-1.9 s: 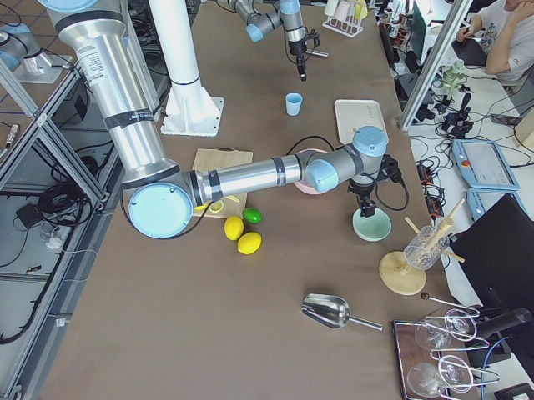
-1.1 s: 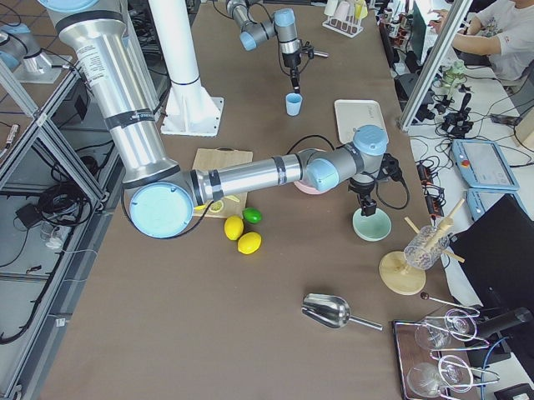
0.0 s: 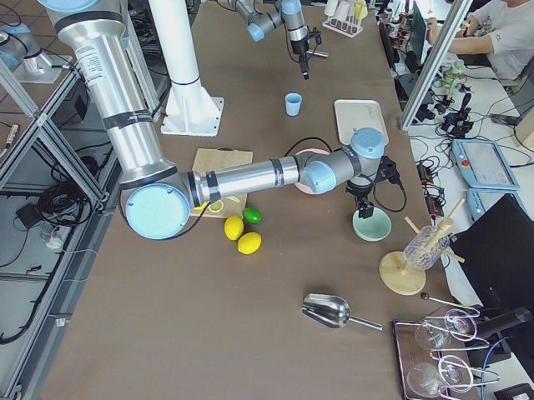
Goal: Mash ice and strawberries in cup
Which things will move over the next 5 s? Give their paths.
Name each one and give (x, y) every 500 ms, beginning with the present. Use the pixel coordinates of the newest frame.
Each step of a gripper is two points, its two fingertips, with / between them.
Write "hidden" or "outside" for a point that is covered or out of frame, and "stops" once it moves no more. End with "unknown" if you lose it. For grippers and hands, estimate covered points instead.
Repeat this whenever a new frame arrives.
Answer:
robot's left gripper: (307, 71)/(306, 79) (319, 44)/(317, 53) (334, 29)/(331, 38) (334, 35)/(331, 43) (327, 45)/(323, 54) (321, 49)/(316, 57) (319, 50)/(314, 58) (317, 51)/(312, 58) (315, 53)/(313, 57) (317, 51)/(315, 53) (335, 44)/(335, 47)
robot's right gripper: (349, 194)/(361, 215) (349, 193)/(361, 215) (349, 192)/(362, 214) (352, 184)/(366, 205) (351, 180)/(366, 200) (352, 182)/(366, 202) (351, 184)/(365, 203) (349, 184)/(363, 203) stops

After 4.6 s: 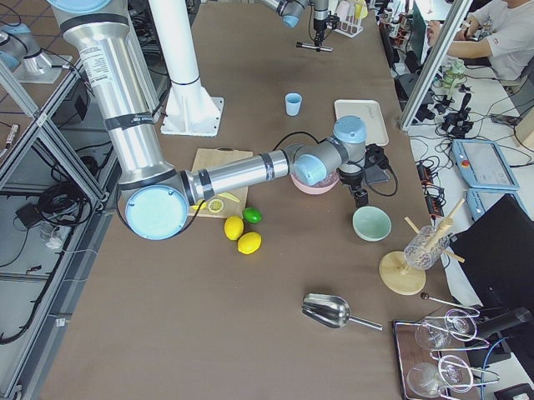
steel muddler with black tip: (315, 47) (320, 52) (326, 57) (327, 60) (324, 61) (316, 67) (306, 75) (305, 77) (306, 78) (307, 78) (308, 82)
robot's left gripper: (318, 50)/(317, 52) (338, 44)/(338, 46) (343, 49)/(344, 51) (333, 54)/(333, 56) (330, 56)/(331, 58) (324, 63)/(323, 65) (312, 72)/(311, 74) (310, 74)/(309, 77) (309, 78)/(308, 81) (312, 76)/(311, 79) (320, 73)/(320, 76)
robot's right gripper: (346, 186)/(359, 205) (346, 182)/(359, 200) (344, 176)/(357, 194) (341, 190)/(352, 210) (348, 220)/(356, 245) (351, 226)/(357, 254) (337, 213)/(342, 240) (331, 212)/(335, 240) (328, 217)/(332, 245) stops

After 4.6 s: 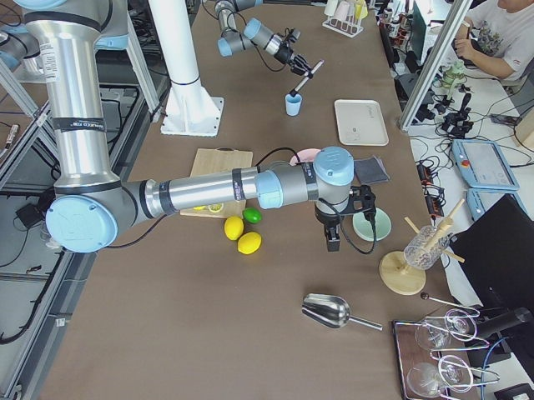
steel muddler with black tip: (307, 78) (308, 83) (309, 87) (316, 79) (325, 67) (322, 58) (320, 50) (313, 49) (306, 50) (301, 51) (301, 51)
robot's left gripper: (314, 74)/(313, 77) (321, 75)/(320, 78) (318, 83)/(317, 86) (316, 84)/(315, 86) (332, 65)/(331, 67) (341, 46)/(341, 48) (327, 47)/(327, 49) (311, 45)/(310, 47) (305, 46)/(304, 48) (308, 45)/(306, 49) (319, 16)/(318, 22)
robot's right gripper: (326, 219)/(331, 246) (326, 220)/(330, 248) (326, 220)/(330, 248) (326, 219)/(330, 247) (327, 218)/(332, 246) (330, 213)/(335, 241) (331, 212)/(336, 240) (327, 213)/(332, 242) (322, 220)/(327, 248) (320, 227)/(325, 256) (320, 230)/(325, 260)

